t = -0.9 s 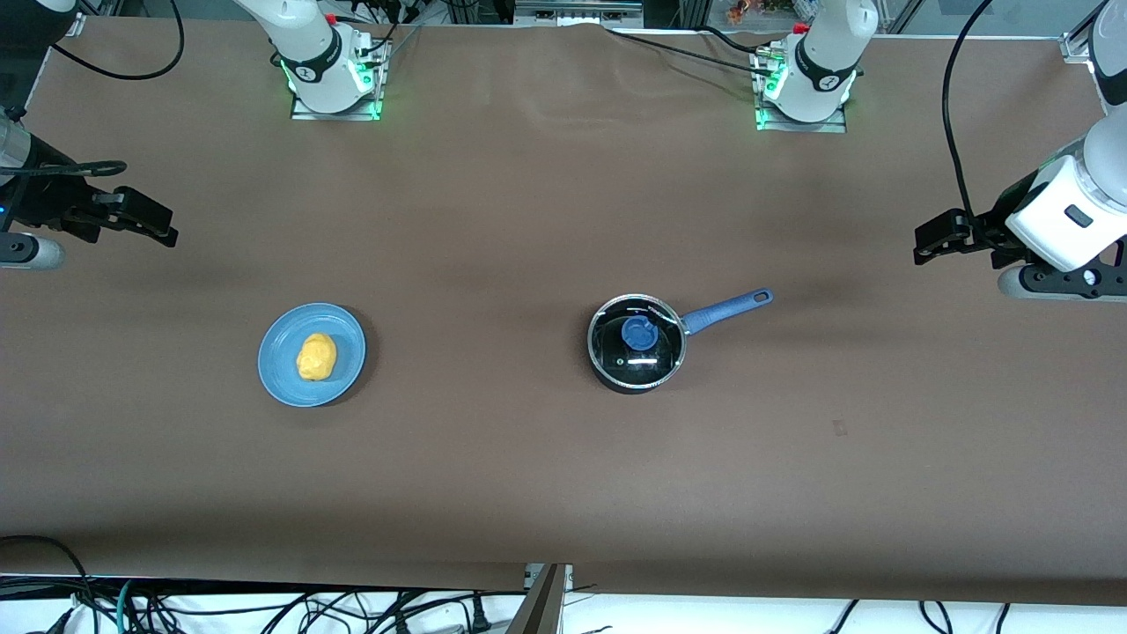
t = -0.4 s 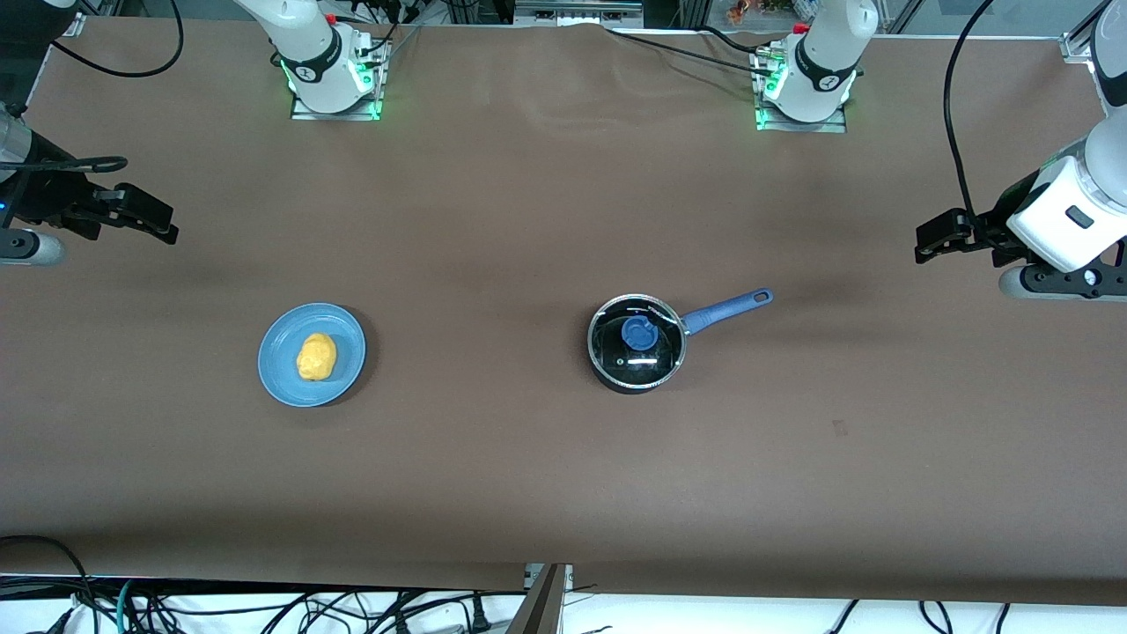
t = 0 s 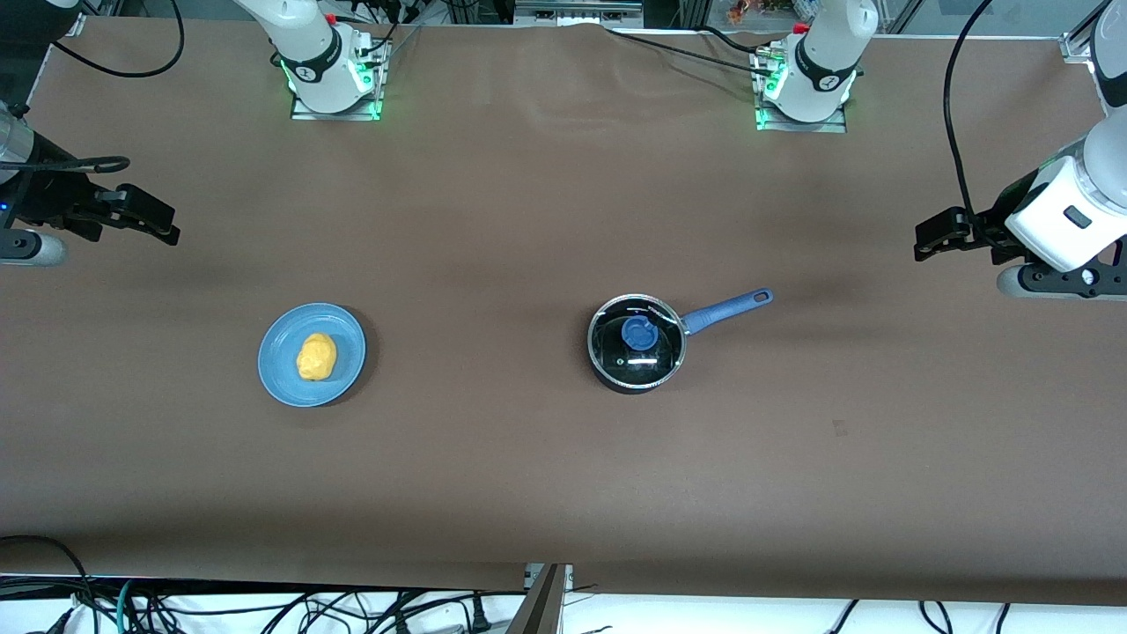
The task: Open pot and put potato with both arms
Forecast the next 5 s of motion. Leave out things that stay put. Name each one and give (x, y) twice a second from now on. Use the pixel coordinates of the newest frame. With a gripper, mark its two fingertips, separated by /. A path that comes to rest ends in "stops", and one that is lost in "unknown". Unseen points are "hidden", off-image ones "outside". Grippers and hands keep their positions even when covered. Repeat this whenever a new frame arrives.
yellow potato: (317, 356) (317, 356) (317, 356) (317, 356) (317, 356) (317, 356) (314, 357) (325, 353) (371, 338) (418, 322) (474, 318)
glass lid with blue knob: (636, 342) (636, 342) (636, 342) (636, 342) (636, 342) (636, 342) (636, 342) (640, 342) (653, 345) (667, 348) (708, 351)
robot's left gripper: (919, 253)/(990, 256) (919, 253)/(990, 256) (848, 274)/(911, 272) (680, 329)/(734, 323) (643, 353)/(695, 350) (632, 349)/(684, 348) (615, 340)/(666, 343) (616, 337)/(666, 342) (620, 337)/(655, 341) (633, 337)/(658, 340) (719, 368)/(746, 373)
robot's right gripper: (102, 234)/(173, 238) (105, 235)/(176, 238) (106, 235)/(176, 238) (152, 253)/(217, 256) (225, 326)/(280, 328) (290, 358)/(337, 358) (296, 358)/(331, 358) (282, 355)/(315, 355) (299, 336)/(335, 338) (359, 318)/(393, 327) (467, 308)/(495, 326)

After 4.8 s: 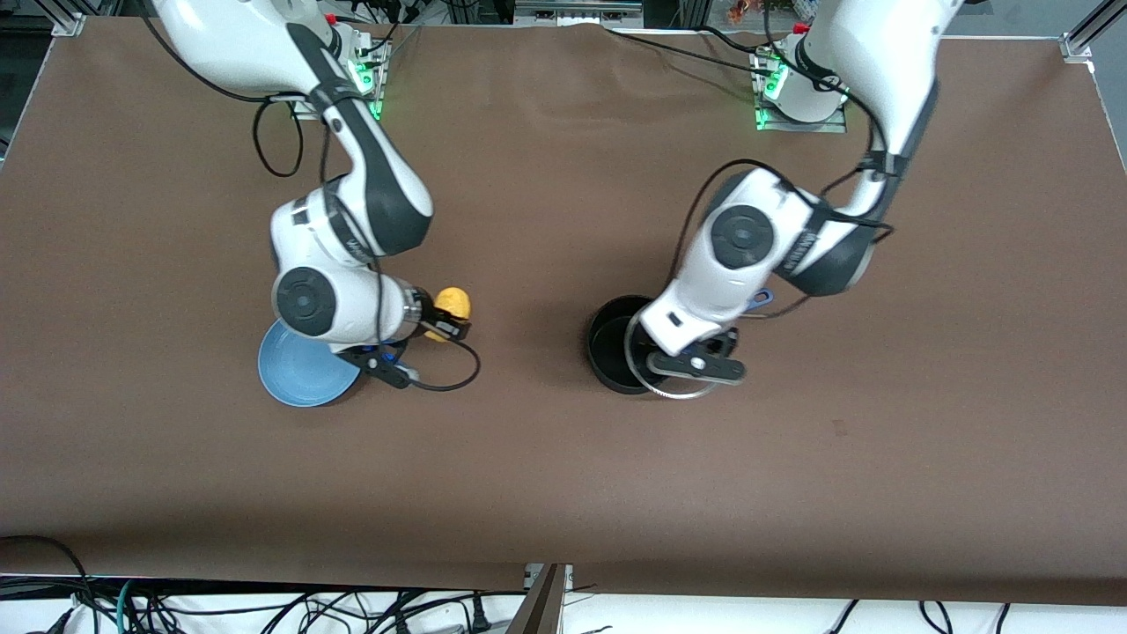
yellow potato: (449, 312) (523, 330) (597, 349) (639, 359) (620, 352) stops
glass lid with blue knob: (676, 350) (772, 353) (868, 356) (931, 358) stops
robot's left gripper: (667, 349)/(694, 353) (848, 388)/(876, 397) (933, 361)/(955, 374) (919, 353)/(945, 370) (929, 353)/(973, 381) (895, 316)/(953, 331) (924, 226)/(993, 231) (914, 229)/(981, 233) (912, 232)/(978, 236) (916, 237)/(984, 241) (914, 241)/(981, 245)
robot's right gripper: (433, 308)/(463, 323) (556, 306)/(579, 327) (626, 310)/(651, 335) (572, 325)/(608, 355) (434, 303)/(485, 324) (262, 220)/(324, 223) (143, 181)/(213, 174) (125, 181)/(198, 174) (117, 194)/(193, 188) stops

